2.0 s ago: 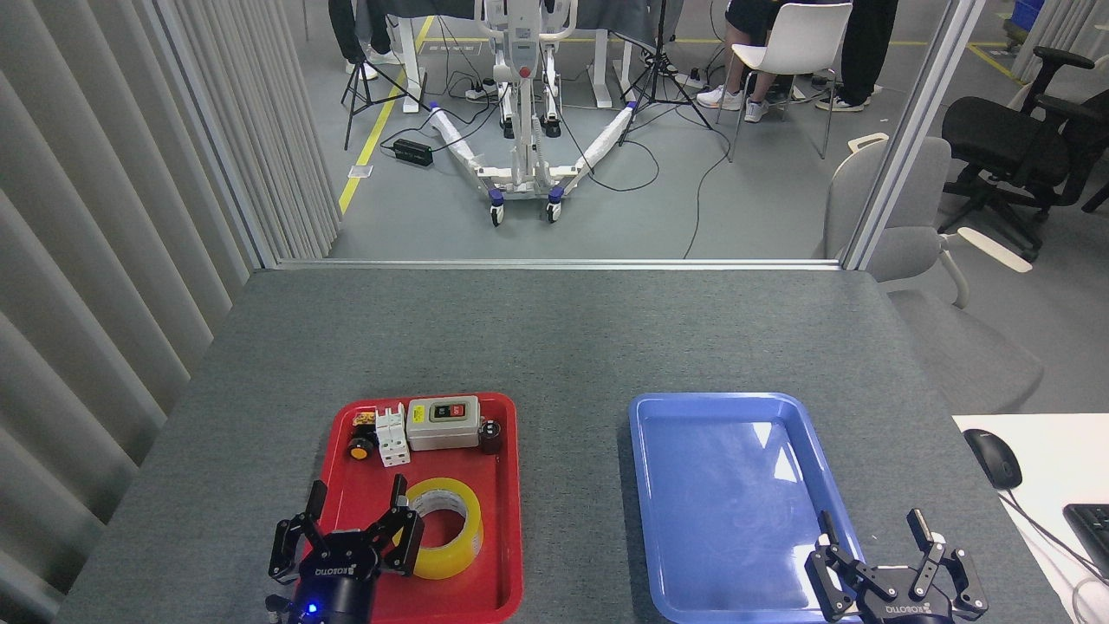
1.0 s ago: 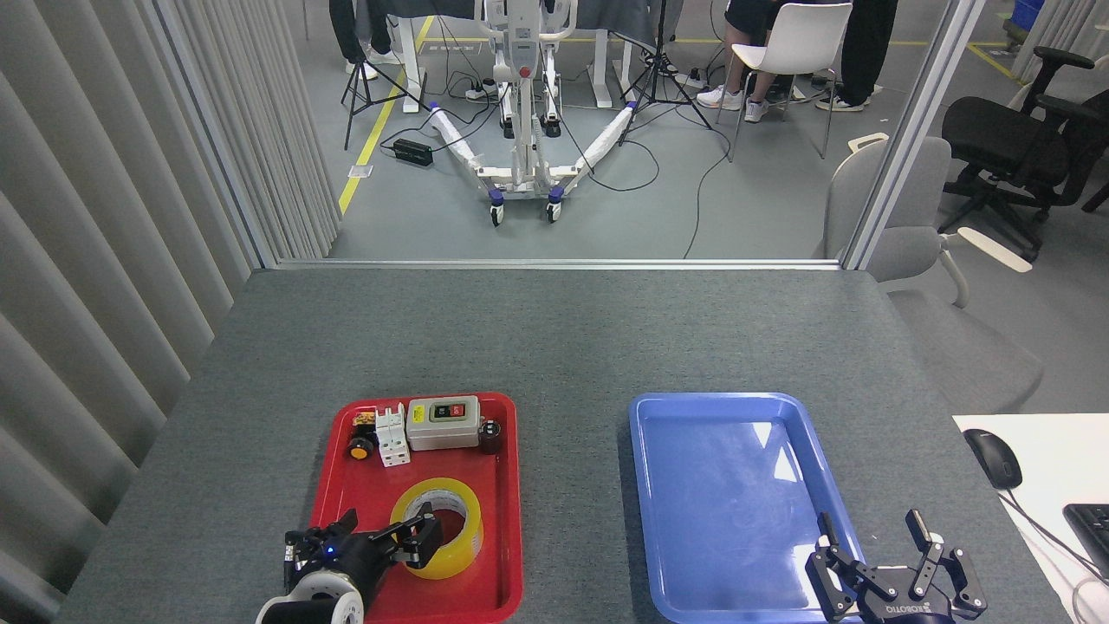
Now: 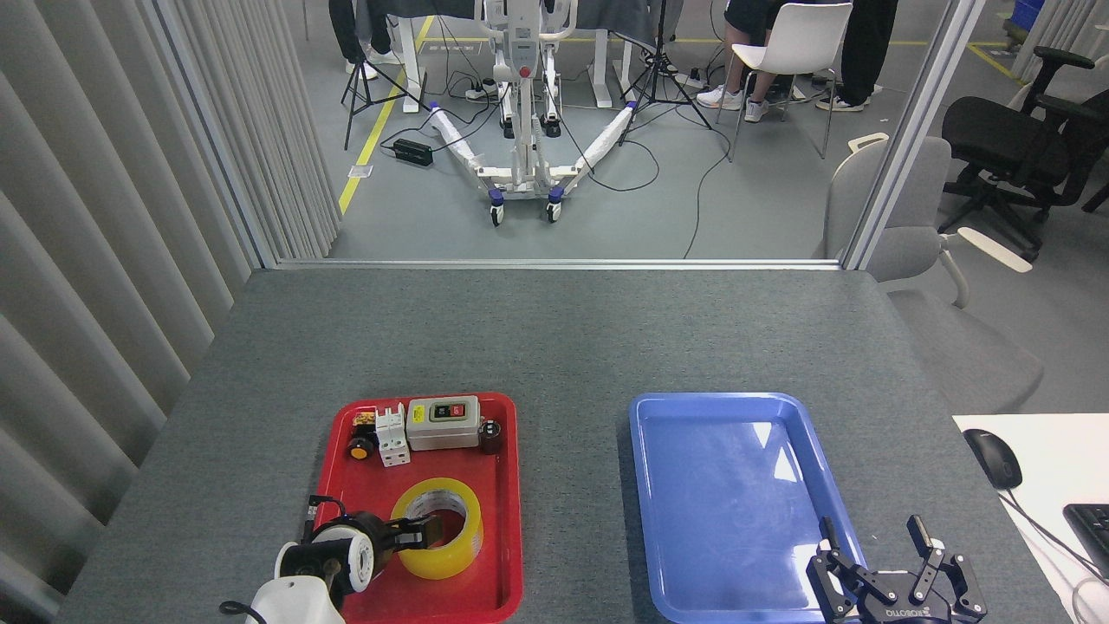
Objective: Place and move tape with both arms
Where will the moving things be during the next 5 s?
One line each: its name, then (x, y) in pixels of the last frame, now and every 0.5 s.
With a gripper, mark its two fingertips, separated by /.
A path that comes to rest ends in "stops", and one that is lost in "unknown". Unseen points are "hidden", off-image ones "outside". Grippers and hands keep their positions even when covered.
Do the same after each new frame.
yellow tape roll: (438, 527) (438, 527) (438, 527) (425, 517) (440, 512) (498, 503) (574, 557) (599, 599) (601, 602) (599, 597) (595, 595)
robot's left gripper: (357, 528)/(423, 518) (366, 533)/(432, 523) (374, 526)/(419, 519) (380, 518)/(397, 515) (405, 519)/(405, 519) (488, 505)/(488, 505) (582, 559)/(582, 559) (612, 612)/(612, 612) (615, 614)/(615, 614) (611, 610)/(611, 610) (609, 607)/(609, 607)
robot's right gripper: (908, 517)/(827, 519) (913, 517)/(831, 518) (912, 518)/(830, 519) (912, 517)/(830, 518) (911, 517)/(829, 519) (916, 495)/(833, 497) (868, 444)/(800, 451) (823, 478)/(793, 534) (746, 547)/outside (653, 522)/(624, 601) (587, 537)/(572, 577)

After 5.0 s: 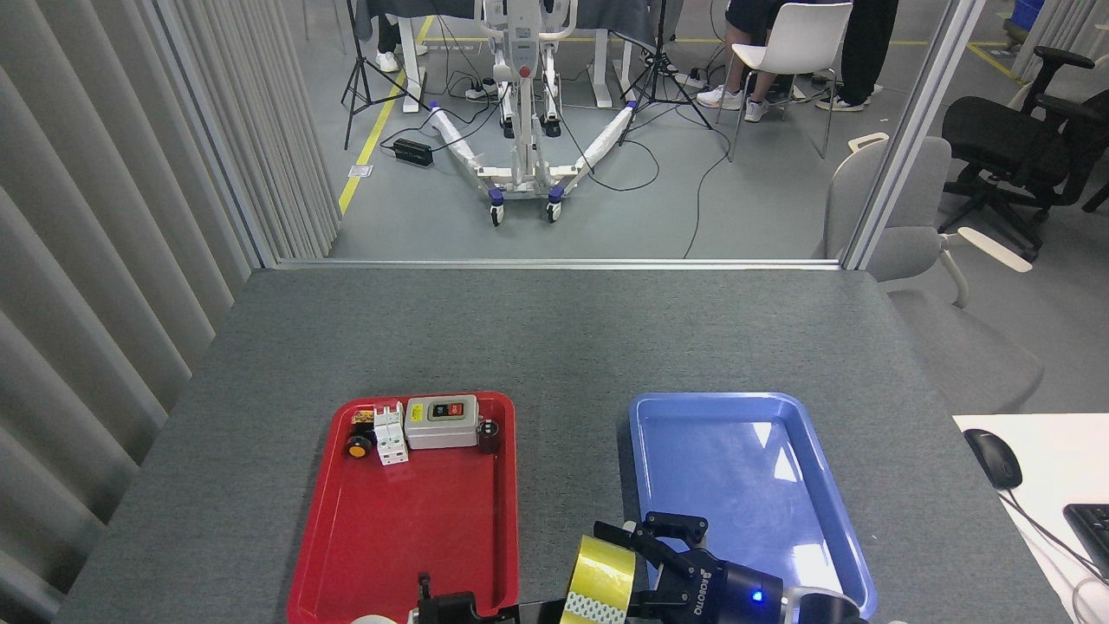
yellow tape roll: (596, 595) (587, 594) (576, 593) (578, 583) (685, 512) (767, 454) (775, 485) (753, 489) (739, 480) stops
robot's left gripper: (609, 607)/(609, 607) (599, 602)/(599, 602) (573, 605)/(587, 596) (554, 596)/(566, 591) (480, 520)/(497, 522) (341, 429)/(415, 435) (379, 442)/(458, 455) (379, 443)/(454, 462) (362, 446)/(434, 467) (356, 446)/(427, 466) (345, 441)/(417, 458)
robot's right gripper: (589, 535)/(574, 577) (577, 548)/(568, 573) (576, 549)/(568, 574) (570, 540)/(560, 565) (709, 454)/(695, 469) (812, 444)/(791, 446) (812, 486)/(788, 484) (797, 483)/(773, 480) (807, 447)/(761, 443) (896, 387)/(824, 385) (924, 458)/(846, 460)

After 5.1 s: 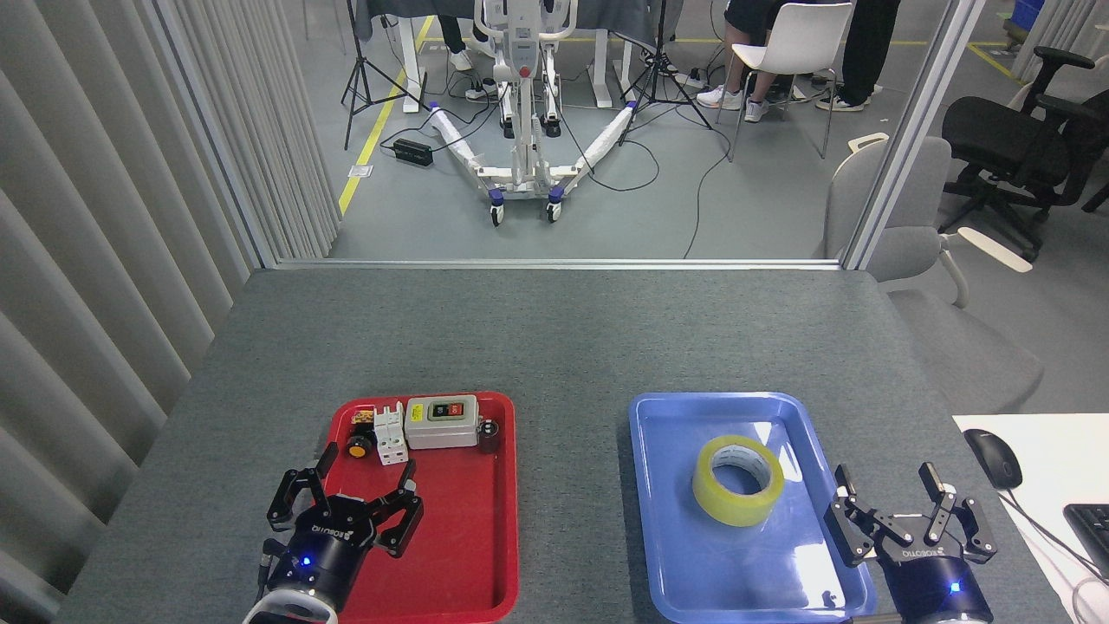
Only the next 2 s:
robot's left gripper: (338, 441)/(410, 456) (294, 440)/(365, 442) (280, 455)/(348, 448) (305, 456)/(370, 449) unknown
robot's right gripper: (922, 463)/(844, 466) (900, 490)/(822, 496) stops

